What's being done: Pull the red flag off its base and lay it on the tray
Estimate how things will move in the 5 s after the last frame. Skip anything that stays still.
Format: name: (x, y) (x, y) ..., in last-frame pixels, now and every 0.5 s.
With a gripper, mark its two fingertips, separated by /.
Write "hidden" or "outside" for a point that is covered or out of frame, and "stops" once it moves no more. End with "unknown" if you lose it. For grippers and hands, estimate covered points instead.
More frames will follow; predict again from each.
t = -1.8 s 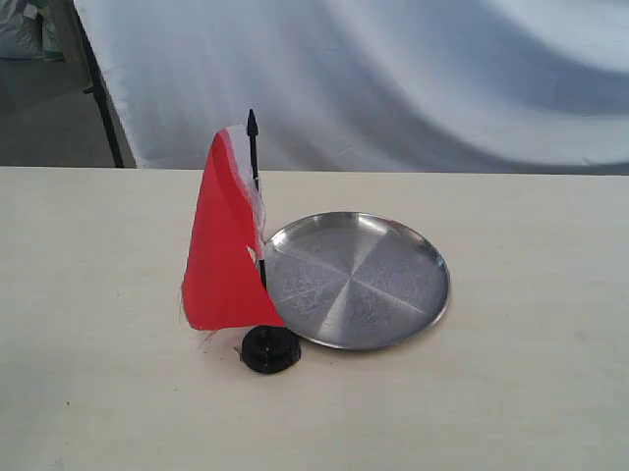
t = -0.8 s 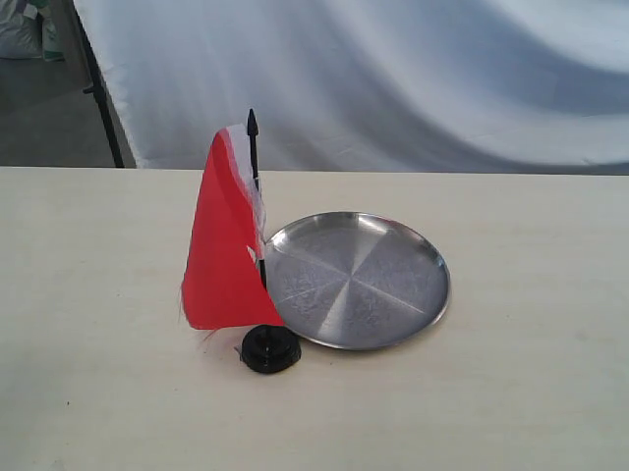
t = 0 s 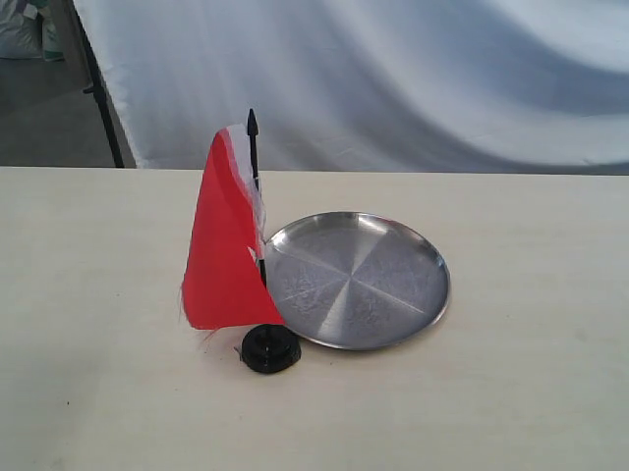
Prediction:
robot's left gripper: outside (10, 62)/(10, 62) (128, 124)/(128, 124) (110, 110)/(110, 110) (172, 223)/(172, 223) (128, 236)/(128, 236) (153, 304)/(153, 304) (199, 284)/(231, 300) (222, 277)/(263, 299) (239, 285)/(279, 306) (245, 291)/(283, 311)

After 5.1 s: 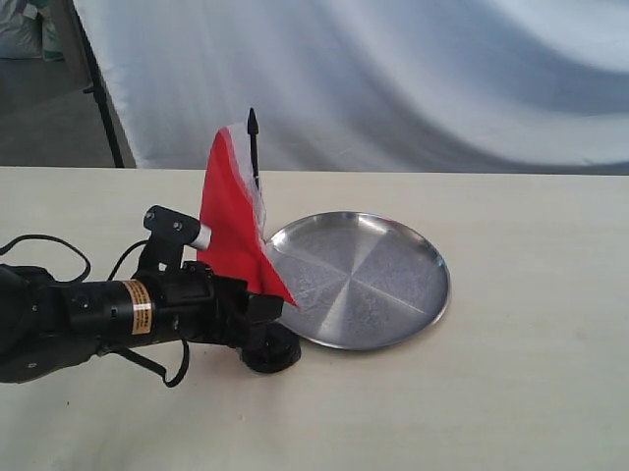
red flag on black pole: (239, 231) (233, 220) (234, 200) (277, 181) (320, 161) (334, 216) (325, 259) (321, 276) stops
robot's left gripper: (247, 289)/(281, 306) (267, 290)/(270, 292) (273, 273)/(276, 275) (293, 211)/(296, 212) (384, 215)/(387, 214) (386, 246)/(388, 244) (371, 288)/(409, 251) (438, 210)/(438, 210) (251, 99)/(251, 99) outside outside

